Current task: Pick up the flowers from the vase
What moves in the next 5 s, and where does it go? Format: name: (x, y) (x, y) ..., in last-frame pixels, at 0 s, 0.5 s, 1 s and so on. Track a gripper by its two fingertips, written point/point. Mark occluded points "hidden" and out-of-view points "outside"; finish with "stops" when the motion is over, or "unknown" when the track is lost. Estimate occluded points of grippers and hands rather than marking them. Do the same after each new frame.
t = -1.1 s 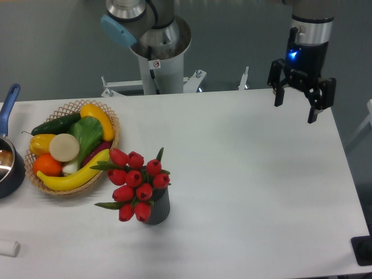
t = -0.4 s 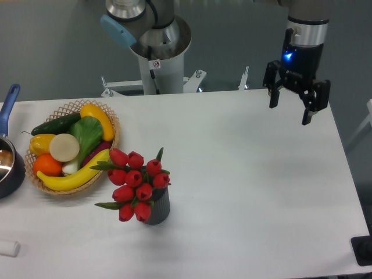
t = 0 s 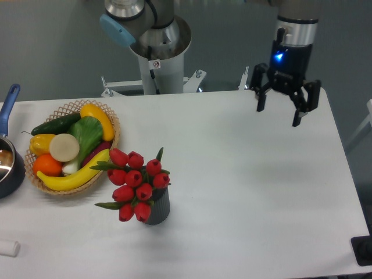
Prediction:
red tulip bouquet: (137, 184) (137, 184) (137, 184) (137, 184) (137, 184) (137, 184) (137, 184) (135, 186) (132, 187) (131, 186) (129, 181)
gripper: (296, 122)/(262, 109) (253, 144)/(218, 129) (226, 156)/(193, 138) (195, 172)/(165, 149) (176, 180)/(148, 157) (162, 190)/(136, 165) (155, 194)/(131, 168) (150, 194)/(133, 176) (148, 193)/(136, 180) (148, 192)/(135, 179) (145, 184)/(131, 171)

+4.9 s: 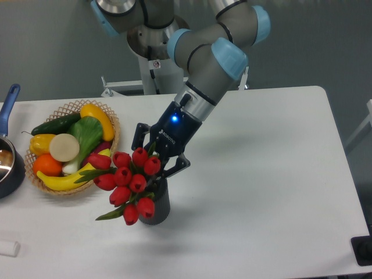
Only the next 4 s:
red tulip bouquet: (130, 183) (129, 174) (134, 166) (133, 169) (131, 175) (131, 179) (134, 176) (147, 165) (160, 155)
gripper: (144, 184)/(131, 172) (142, 176)/(127, 163) (151, 169)/(133, 156) (150, 170)/(132, 157) (147, 177)/(129, 164) (146, 182)/(130, 169) (149, 179)/(133, 166) (155, 171)/(136, 158) (181, 159)/(158, 146)

